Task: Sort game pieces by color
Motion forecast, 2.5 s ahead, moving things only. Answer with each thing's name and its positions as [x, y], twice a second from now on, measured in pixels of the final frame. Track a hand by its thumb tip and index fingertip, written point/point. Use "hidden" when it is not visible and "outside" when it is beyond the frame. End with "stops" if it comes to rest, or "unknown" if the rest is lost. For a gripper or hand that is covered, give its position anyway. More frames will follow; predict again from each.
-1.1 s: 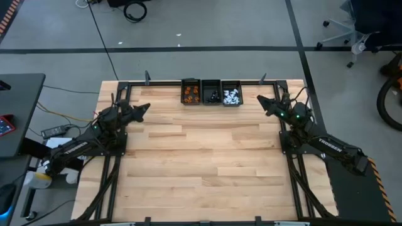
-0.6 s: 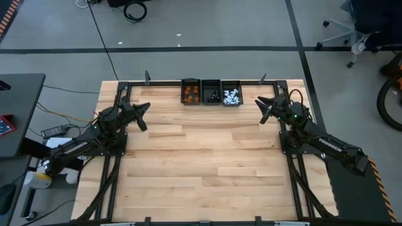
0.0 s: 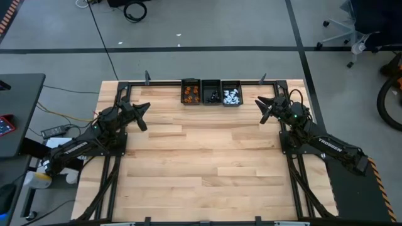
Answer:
human hand: outside outside [0, 201]/[3, 191] [0, 210]/[3, 200] [0, 198]/[2, 189] [0, 198]/[2, 190]

